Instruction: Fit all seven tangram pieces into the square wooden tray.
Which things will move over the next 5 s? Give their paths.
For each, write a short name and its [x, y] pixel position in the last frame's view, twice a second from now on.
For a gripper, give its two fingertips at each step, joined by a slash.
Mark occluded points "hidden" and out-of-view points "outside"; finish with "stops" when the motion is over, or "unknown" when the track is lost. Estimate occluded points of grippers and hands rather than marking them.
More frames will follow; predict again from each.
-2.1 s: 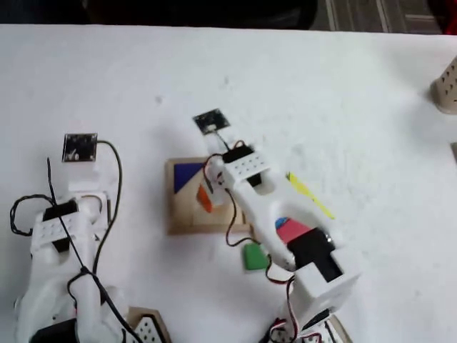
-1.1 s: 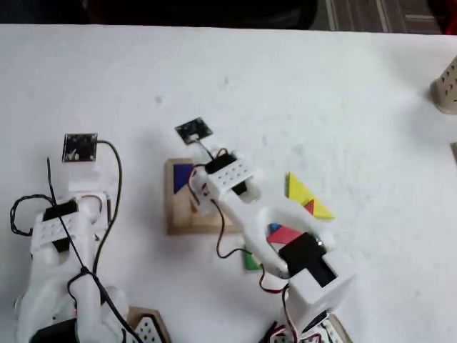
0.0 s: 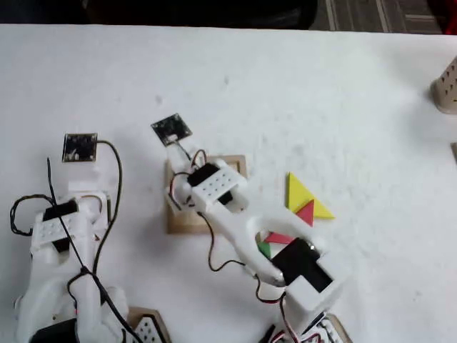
right gripper: [179, 209]/[193, 199] [200, 192]/[213, 185] [205, 196]/[218, 190] [209, 188]/[221, 182] [224, 182]/[236, 178] [240, 189]/[253, 185] [255, 198]/[270, 195] [258, 216]/[273, 211] [252, 236]/[267, 227] [252, 244]/[266, 234] [256, 253]/[270, 242]

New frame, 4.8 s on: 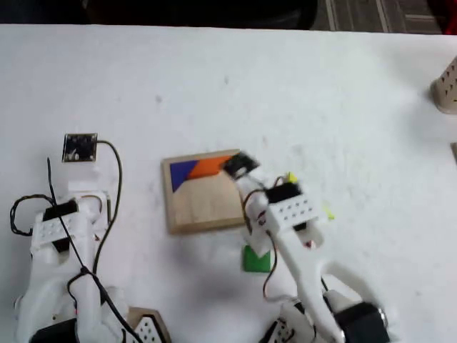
right gripper: [258, 252]/[271, 240] [253, 256]/[268, 244] [247, 254]/[264, 242] [249, 249]/[265, 239] [265, 230]/[281, 225] [263, 223]/[274, 220] [232, 216]/[242, 211] [195, 215]/[205, 209] [194, 220]/[204, 212] [196, 229]/[207, 219] [192, 224]/[206, 212]

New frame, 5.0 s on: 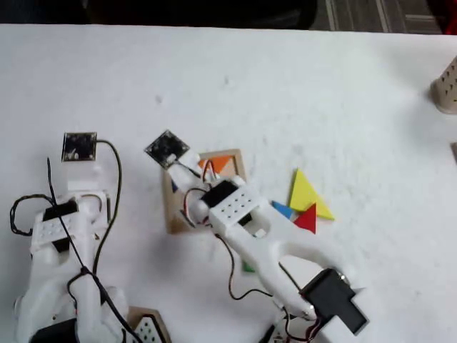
left gripper: [91, 205]/[102, 205] [91, 205]/[102, 205] [110, 203]/[121, 203] [137, 201]/[149, 202] [161, 202]/[174, 203] [186, 202]/[200, 203] [189, 197]/[202, 199] [191, 193]/[205, 193] [203, 196]/[218, 197] [197, 199]/[210, 201] [191, 193]/[202, 194]
right gripper: [192, 224]/[206, 212] [203, 217]/[218, 206] [242, 201]/[258, 194] [266, 189]/[284, 185] [269, 183]/[286, 179] [272, 176]/[289, 173] [272, 174]/[289, 171] [275, 175]/[292, 172] [281, 175]/[298, 174] stops

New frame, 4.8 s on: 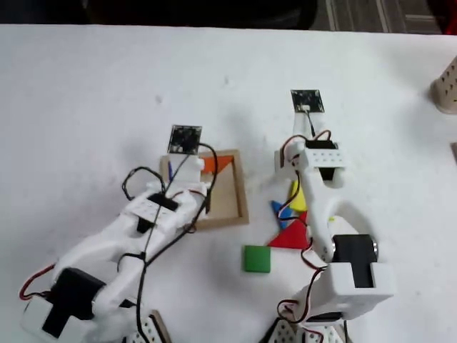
left gripper: [192, 197]/[204, 199] [189, 187]/[201, 187] [185, 182]/[197, 183] [183, 188]/[194, 188] [185, 192]/[195, 193] [186, 197]/[197, 197] [183, 196]/[194, 196] [173, 191]/[184, 191] [167, 183]/[177, 182] [157, 176]/[168, 174] [155, 174]/[166, 172]
right gripper: [281, 176]/[298, 175] [280, 176]/[297, 175] [279, 176]/[296, 175] [279, 176]/[296, 175] [278, 176]/[295, 175] [278, 177]/[295, 175] [278, 177]/[295, 175] [278, 177]/[295, 175] [277, 181]/[294, 180] [273, 205]/[292, 202] [274, 213]/[290, 210]

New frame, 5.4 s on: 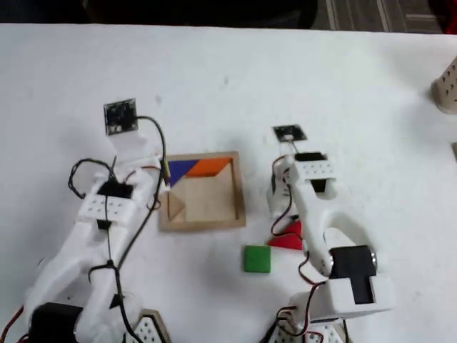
left gripper: [155, 174]/[166, 171] [145, 171]/[156, 168] [145, 171]/[156, 168] [145, 171]/[156, 168] [175, 186]/[186, 185] [188, 195]/[201, 196] [198, 203]/[211, 206] [206, 198]/[219, 201] [203, 193]/[214, 196] [195, 193]/[207, 194] [188, 194]/[199, 195]
right gripper: [276, 216]/[289, 213] [262, 202]/[274, 198] [198, 200]/[208, 194] [196, 194]/[211, 190] [244, 174]/[260, 173] [254, 169]/[270, 169] stops

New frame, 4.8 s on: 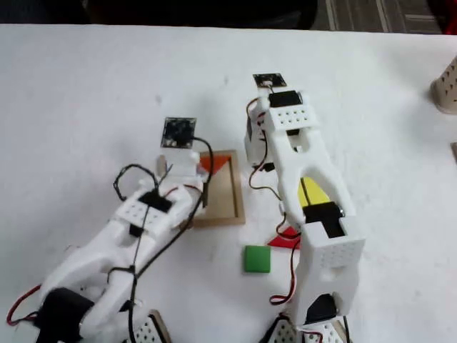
left gripper: [191, 193]/[202, 194] [184, 195]/[195, 197] [186, 193]/[197, 195] [182, 189]/[193, 190] [168, 181]/[178, 181] [158, 175]/[168, 174] [151, 174]/[162, 173] [139, 172]/[149, 170] [134, 171]/[144, 169] stops
right gripper: [254, 167]/[270, 167] [254, 167]/[270, 167] [254, 167]/[270, 167] [253, 172]/[269, 172] [253, 206]/[270, 202] [255, 265]/[268, 248] [253, 291]/[258, 262] [249, 286]/[253, 258] [246, 279]/[250, 252] [244, 261]/[251, 236] [234, 235]/[247, 212]

